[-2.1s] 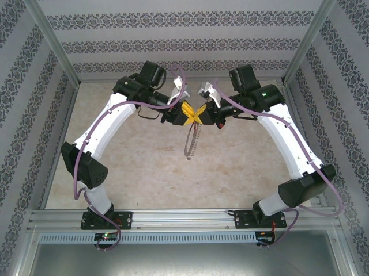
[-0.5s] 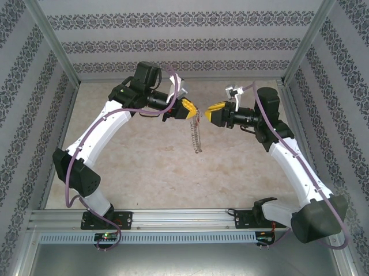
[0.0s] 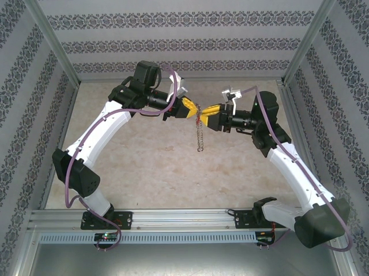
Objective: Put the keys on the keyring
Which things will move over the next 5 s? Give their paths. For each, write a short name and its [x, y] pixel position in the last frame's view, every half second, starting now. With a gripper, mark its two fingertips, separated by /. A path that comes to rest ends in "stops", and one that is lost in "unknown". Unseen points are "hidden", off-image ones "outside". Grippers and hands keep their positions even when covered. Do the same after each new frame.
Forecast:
metal ring plate with keyrings: [199, 128] [194, 126] [192, 126] [191, 126] [190, 125] [190, 124] [192, 123] [196, 126] [199, 131] stops
robot's left gripper: [196, 112]/[196, 112] [196, 111]/[196, 112] [196, 112]/[196, 112] [197, 110]/[197, 110] [198, 109]/[198, 109] [198, 108]/[198, 108] [198, 108]/[198, 108] [191, 99]/[191, 107] [190, 110]/[190, 115] [194, 112]/[193, 117] [197, 113]/[197, 118]
robot's right gripper: [201, 117]/[202, 113] [200, 116]/[200, 115] [201, 117]/[201, 116] [194, 121]/[195, 117] [211, 113]/[213, 109] [202, 110]/[203, 106] [200, 108]/[200, 108] [197, 108]/[198, 107] [202, 110]/[202, 110] [200, 113]/[200, 113] [199, 114]/[199, 114]

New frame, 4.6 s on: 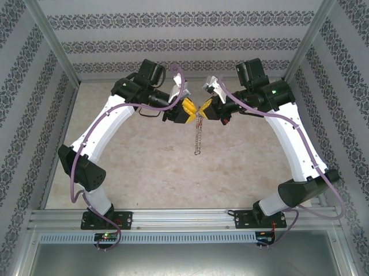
metal ring plate with keyrings: [198, 133] [195, 132] [194, 132] [195, 132] [199, 128] [198, 125] stops
key with red tag: [201, 121] [200, 122] [199, 123] [200, 123] [202, 119] [202, 115] [202, 112] [202, 113] stops
robot's left gripper: [196, 113]/[195, 118] [197, 113]/[197, 118] [197, 113]/[197, 117] [197, 115]/[197, 115] [200, 111]/[200, 111] [200, 108]/[200, 108] stops
robot's right gripper: [200, 113]/[200, 113] [199, 114]/[199, 114] [199, 114]/[199, 114] [199, 114]/[199, 114] [211, 109]/[216, 102] [203, 125]/[208, 119] [198, 119]/[202, 115] [203, 118]/[203, 117] [197, 128]/[199, 125] [211, 119]/[215, 114] [206, 106]/[208, 102]

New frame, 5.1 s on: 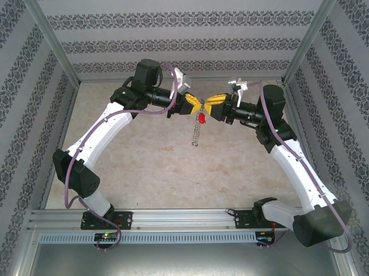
metal ring plate with keyrings: [198, 123] [198, 125] [197, 125] [197, 126] [196, 128] [197, 130] [197, 134] [194, 133] [195, 132] [197, 131] [198, 128]
key with red tag: [202, 116] [201, 116] [201, 117] [201, 118] [199, 120] [198, 123] [199, 126] [199, 125] [199, 124] [200, 123] [202, 121]
robot's left gripper: [200, 107]/[200, 107] [200, 107]/[200, 107] [200, 107]/[200, 107] [200, 106]/[200, 106] [194, 99]/[194, 106] [193, 107]/[193, 114] [195, 109]/[194, 115] [197, 112]/[196, 117] [198, 115]/[198, 116] [200, 113]/[200, 113] [202, 109]/[202, 109]
robot's right gripper: [205, 105]/[207, 101] [203, 106]/[205, 102] [203, 106]/[204, 104] [202, 106]/[202, 105] [202, 107]/[202, 107] [200, 114]/[200, 113] [200, 117]/[200, 116] [199, 116]/[199, 116] [199, 114]/[199, 114] [210, 110]/[213, 106] [210, 117]/[213, 113]

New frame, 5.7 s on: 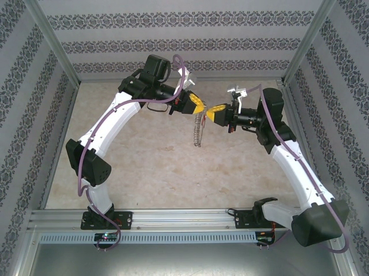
metal ring plate with keyrings: [199, 125] [200, 125] [201, 125] [201, 125] [204, 127] [201, 130] [198, 125] [199, 132] [197, 133] [197, 133] [201, 132]
robot's left gripper: [203, 109]/[203, 109] [203, 109]/[203, 109] [203, 109]/[203, 109] [204, 109]/[204, 109] [205, 108]/[205, 108] [206, 108]/[205, 108] [196, 100]/[195, 106] [194, 106]/[193, 112] [199, 111]/[197, 116] [200, 113]/[199, 117] [201, 116]/[201, 116]
robot's right gripper: [207, 113]/[207, 113] [204, 116]/[204, 115] [200, 118]/[200, 115] [211, 117]/[212, 111] [205, 114]/[207, 110] [206, 111]/[206, 111] [204, 110]/[205, 109] [204, 113]/[204, 113] stops

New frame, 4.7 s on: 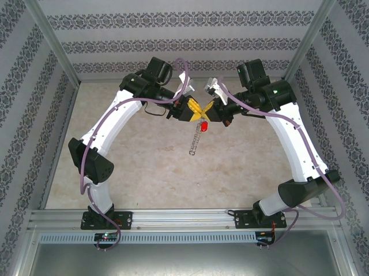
metal ring plate with keyrings: [197, 133] [203, 132] [206, 131] [202, 128] [201, 128] [199, 129] [200, 129] [201, 130] [202, 130] [202, 129] [202, 134]
robot's left gripper: [201, 114]/[200, 117] [202, 115]/[202, 115] [205, 113]/[205, 113] stops
robot's right gripper: [203, 115]/[203, 115] [205, 115]/[208, 109] [214, 123]/[219, 119] [210, 124]/[214, 119] [207, 121]/[208, 119] [206, 121]/[206, 120] [201, 120]/[201, 120] [202, 122]/[202, 122] [219, 115]/[221, 112] [212, 114]/[214, 111] [208, 118]/[209, 114]

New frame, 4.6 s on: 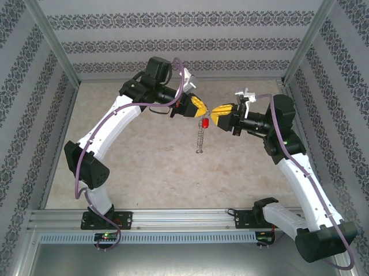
metal ring plate with keyrings: [202, 129] [202, 135] [201, 140] [204, 161] [206, 167] stops
key with red tag: [205, 121] [206, 129] [206, 136] [192, 146] [208, 145] stops
robot's left gripper: [205, 112]/[205, 112] [206, 111]/[206, 111] [206, 111]/[206, 113] [198, 108]/[198, 111] [188, 105]/[192, 115] [172, 108]/[187, 112] [170, 126]/[186, 123] [180, 159]/[197, 157] [185, 161]/[198, 158] [188, 165]/[198, 161] [191, 164]/[197, 162]
robot's right gripper: [211, 116]/[212, 112] [207, 117]/[208, 114] [208, 115]/[209, 115] [210, 113]/[210, 113] [210, 130]/[216, 130] [208, 146]/[216, 146] [212, 152]/[221, 153] [221, 140]/[229, 143] [219, 137]/[227, 140] stops

